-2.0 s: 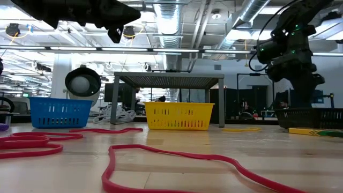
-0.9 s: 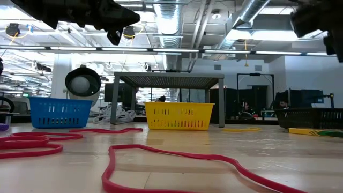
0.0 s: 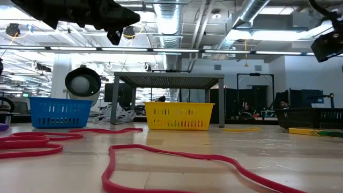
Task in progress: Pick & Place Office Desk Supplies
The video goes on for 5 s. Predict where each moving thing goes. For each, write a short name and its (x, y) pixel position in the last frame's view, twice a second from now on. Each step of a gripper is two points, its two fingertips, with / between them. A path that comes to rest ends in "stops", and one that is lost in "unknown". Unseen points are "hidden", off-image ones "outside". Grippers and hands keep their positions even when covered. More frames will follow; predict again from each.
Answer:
teal elastic band: hidden hidden hidden hidden hidden hidden (324, 75) (313, 83) (309, 90) (311, 98) (312, 100)
robot's right gripper: outside outside outside outside outside outside (305, 66)/(305, 66) (302, 80)/(302, 80) (307, 87)/(307, 87) (308, 95)/(309, 95) (306, 100)/(312, 99)

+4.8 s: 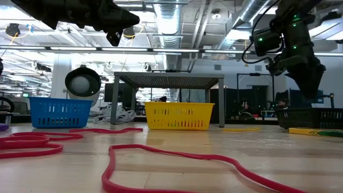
teal elastic band: hidden hidden hidden hidden hidden hidden hidden hidden hidden (324, 85) (310, 92)
robot's right gripper: (307, 98)/(311, 98) (312, 91)/(316, 93) (311, 35)/(312, 43) outside outside outside outside outside outside (318, 81)/(318, 81) (301, 88)/(301, 88)

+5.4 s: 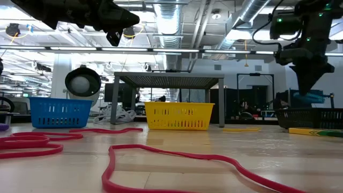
teal elastic band: (309, 98) (304, 100) (310, 102) (318, 105) hidden hidden hidden hidden hidden hidden hidden
robot's left gripper: (139, 20)/(139, 19) (139, 20)/(139, 19) (139, 20)/(139, 19) (139, 20)/(139, 19) (139, 19)/(138, 18) (139, 19)/(138, 18) (139, 19)/(138, 18) (143, 5)/(143, 4) outside (164, 9)/(164, 8) (162, 16)/(161, 16)
robot's right gripper: (301, 95)/(301, 95) (297, 98)/(298, 98) (297, 98)/(305, 100) (307, 101)/(313, 102) (313, 113)/(321, 115) (299, 104)/(306, 105) (318, 68)/(319, 68) outside outside outside outside

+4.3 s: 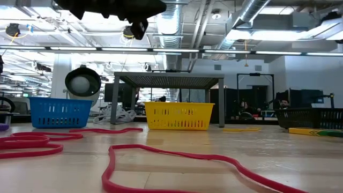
coiled red cable: hidden hidden hidden hidden hidden hidden hidden (335, 89) (296, 51) (250, 4) hidden
robot's left gripper: (165, 7)/(165, 6) (162, 18)/(162, 17) (161, 16)/(161, 15) (160, 18)/(160, 17) (158, 21)/(158, 21) (159, 22)/(159, 22) (159, 22)/(159, 21) (160, 18)/(160, 18) (160, 16)/(160, 15) (161, 14)/(159, 11) (170, 0)/outside
robot's right gripper: outside outside outside outside outside outside outside outside (301, 43)/(301, 43) outside outside

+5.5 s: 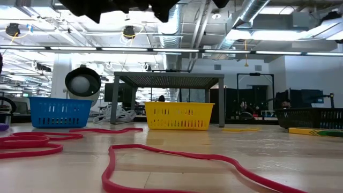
coiled red cable: hidden hidden hidden hidden (190, 25) (174, 69) (167, 89) (167, 101) hidden hidden hidden
robot's left gripper: outside outside outside outside (190, 28)/(189, 28) (171, 73)/(171, 73) (165, 92)/(165, 92) (167, 104)/(167, 104) (168, 104)/(170, 99) (158, 61)/(159, 51) (123, 70)/(122, 62)

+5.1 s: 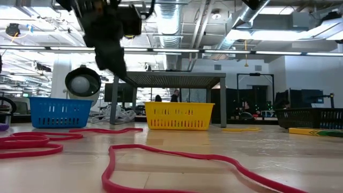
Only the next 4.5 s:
red elastic band: (106, 130) (106, 130) (106, 130) (106, 130) (106, 130) (106, 130) (107, 130) (115, 116) (130, 74) (135, 45)
robot's left gripper: (124, 78)/(124, 72) (124, 108)/(124, 105) (117, 122)/(119, 119) (114, 133)/(116, 133) (121, 126)/(122, 123) (120, 130)/(121, 129) (118, 135)/(119, 135) (122, 113)/(122, 113) (129, 46)/(129, 46) (143, 14)/(143, 14)

